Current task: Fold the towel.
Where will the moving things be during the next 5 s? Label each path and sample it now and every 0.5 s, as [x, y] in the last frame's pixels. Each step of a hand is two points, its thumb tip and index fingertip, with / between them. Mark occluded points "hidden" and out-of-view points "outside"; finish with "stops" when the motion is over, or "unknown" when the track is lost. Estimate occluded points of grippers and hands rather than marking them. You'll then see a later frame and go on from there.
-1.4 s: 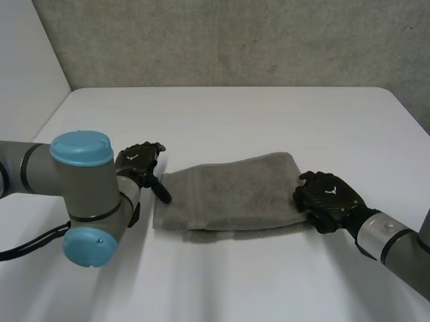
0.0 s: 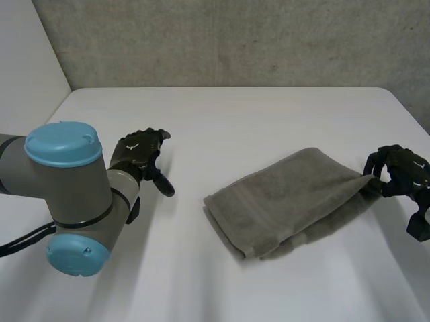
grey towel: [291, 203] [300, 203] [304, 203] [304, 203] [304, 203] [304, 203] [303, 201] [300, 197] [279, 201] [254, 208] [254, 208]
left robot hand: [171, 193]/[169, 136] [175, 198]/[174, 141] [210, 221]/[215, 161] [257, 250]/[270, 187] [268, 250]/[280, 199] [279, 250]/[290, 211] [282, 245]/[291, 212] [273, 232]/[278, 196] [239, 229]/[242, 178] [198, 227]/[201, 160] [189, 220]/[189, 158]
right robot hand: [374, 188]/[367, 174] [379, 197]/[371, 170] [368, 209]/[352, 170] [350, 221]/[326, 172] [356, 219]/[331, 167] [362, 216]/[336, 161] [364, 216]/[338, 158] [363, 218]/[338, 159] [353, 227]/[330, 166] [341, 237]/[319, 175] [332, 236]/[320, 207]

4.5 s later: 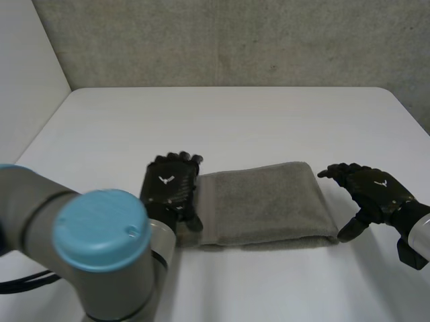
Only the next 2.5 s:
grey towel: [254, 208] [254, 208] [248, 207] [222, 208] [217, 211] [214, 213]
left robot hand: [198, 227]/[201, 160] [189, 220]/[189, 158] [174, 211]/[173, 150] [144, 183]/[136, 123] [151, 184]/[144, 121] [155, 184]/[149, 121]
right robot hand: [341, 237]/[319, 175] [332, 236]/[320, 207] [314, 216]/[310, 200] [236, 188]/[227, 165] [238, 203]/[221, 152] [240, 212]/[217, 145]

